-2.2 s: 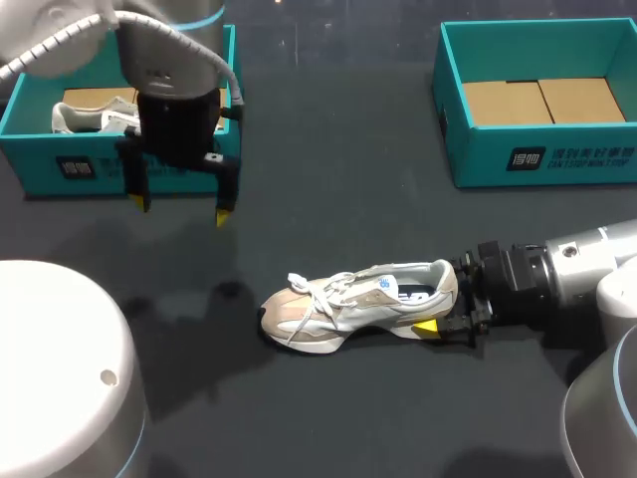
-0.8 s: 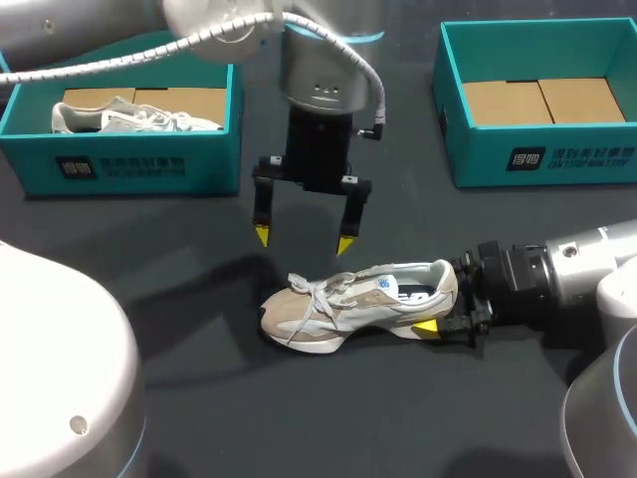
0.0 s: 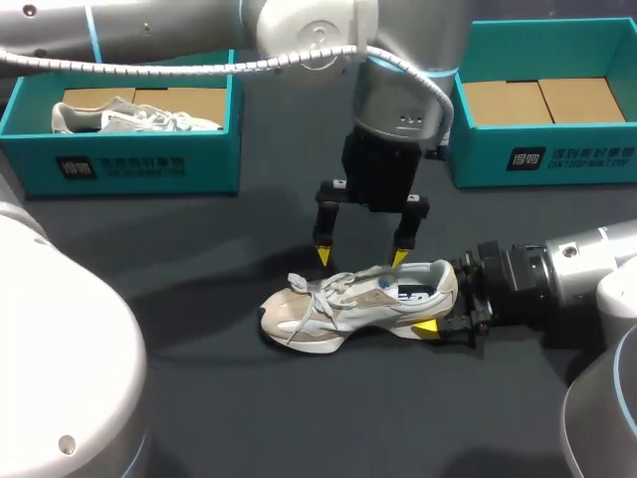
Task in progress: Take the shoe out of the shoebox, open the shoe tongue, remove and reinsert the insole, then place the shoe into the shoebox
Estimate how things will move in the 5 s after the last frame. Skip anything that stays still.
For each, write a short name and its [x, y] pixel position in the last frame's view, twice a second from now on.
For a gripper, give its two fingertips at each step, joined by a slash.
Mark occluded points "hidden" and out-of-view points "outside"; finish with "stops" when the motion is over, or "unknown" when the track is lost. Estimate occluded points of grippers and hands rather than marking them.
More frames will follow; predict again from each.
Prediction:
robot's left gripper: [327, 261]/[386, 263] [338, 260]/[395, 263] [348, 266]/[403, 270] [356, 276]/[398, 280] [360, 283]/[400, 289] [361, 287]/[391, 295] [361, 285]/[383, 292] [357, 281]/[372, 286] [354, 290]/[356, 291] [342, 276]/[365, 284] [356, 270]/[372, 278]

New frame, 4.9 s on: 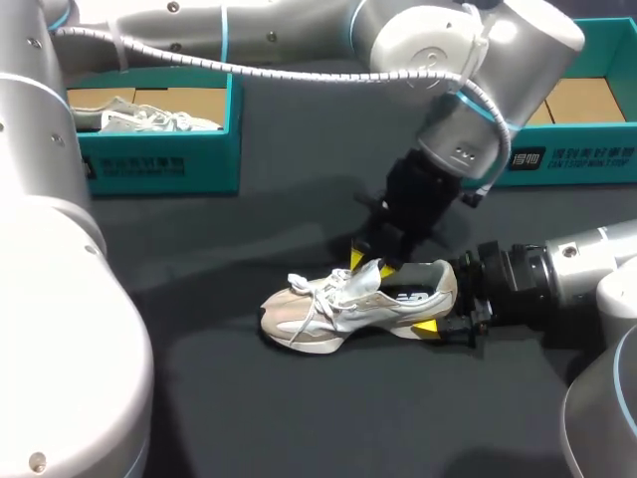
robot's left gripper: [354, 268]/[372, 277] [365, 274]/[366, 274] [334, 264]/[336, 264] [283, 274]/[286, 275] [270, 298]/[272, 298] [255, 303]/[278, 301] [255, 317]/[279, 316] [265, 296]/[294, 296] [265, 256]/[294, 263] [303, 239]/[312, 246] [324, 237]/[324, 237]

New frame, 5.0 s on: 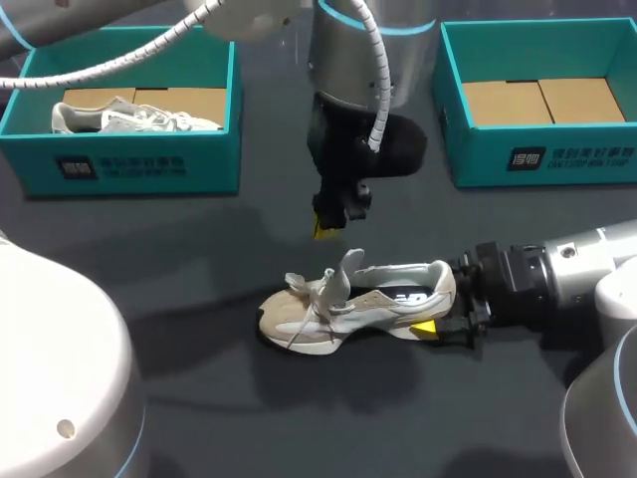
robot's left gripper: [324, 237]/[324, 237] [364, 232]/[364, 232] [374, 237]/[374, 237] [383, 253]/[383, 253] [392, 264]/[392, 264] [399, 273]/[399, 273] [400, 281]/[400, 281] [397, 292]/[397, 292] [382, 304]/[382, 304] [378, 310]/[377, 317] [378, 304]/[377, 324]

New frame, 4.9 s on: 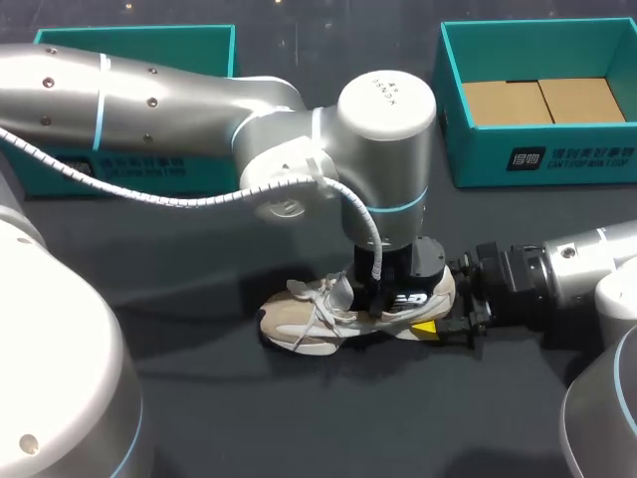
blue and black insole: [357, 311] [358, 310] [360, 307] [361, 300] [362, 295] [365, 289] [372, 287] [375, 287] [378, 287] [380, 286] [383, 284]
robot's left gripper: [379, 305]/[377, 324] [378, 299]/[379, 316] [379, 300]/[379, 302] [375, 291]/[375, 292] [372, 287]/[372, 288] [373, 279]/[373, 280] [388, 277]/[388, 279] [397, 262]/[402, 290] [407, 265]/[412, 293] [409, 271]/[411, 280] [415, 267]/[416, 271]

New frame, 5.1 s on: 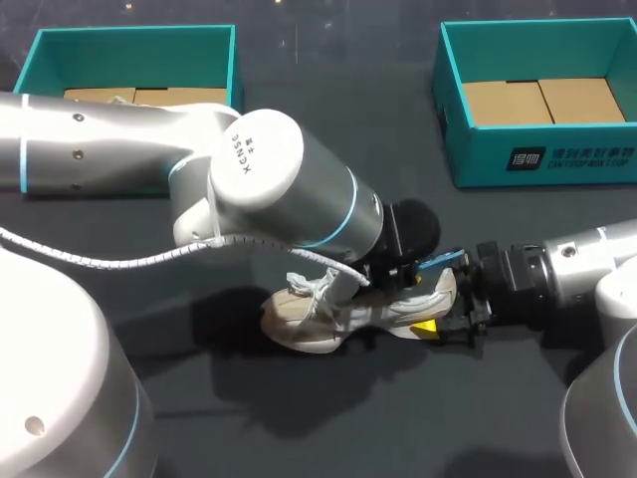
blue and black insole: [383, 284] [384, 283] [385, 277] [404, 261] [418, 240] [425, 225] [404, 218] [405, 212] [400, 231] [389, 250] [368, 262]
robot's left gripper: [412, 267]/[415, 278] [412, 267]/[417, 286] [418, 274]/[419, 277] [436, 252]/[437, 254] [444, 233]/[444, 235] [453, 217]/[454, 219] [422, 212]/[422, 214] [423, 196]/[423, 198] [422, 214]/[423, 215] [415, 226]/[416, 228] [385, 233]/[386, 234]

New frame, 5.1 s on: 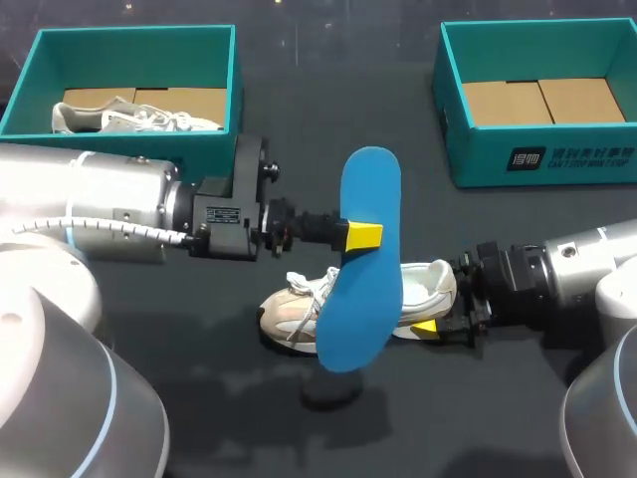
robot's left gripper: [380, 234]/[381, 235] [375, 238]/[375, 239] [369, 242]/[369, 243] stops
robot's right gripper: [413, 328]/[408, 287] [413, 328]/[408, 287] [415, 330]/[411, 287] [439, 333]/[436, 290] [457, 314]/[459, 272] [462, 318]/[468, 276] [449, 306]/[466, 265] [440, 301]/[457, 258] [429, 297]/[445, 254] [406, 286]/[420, 242] [396, 283]/[411, 240]

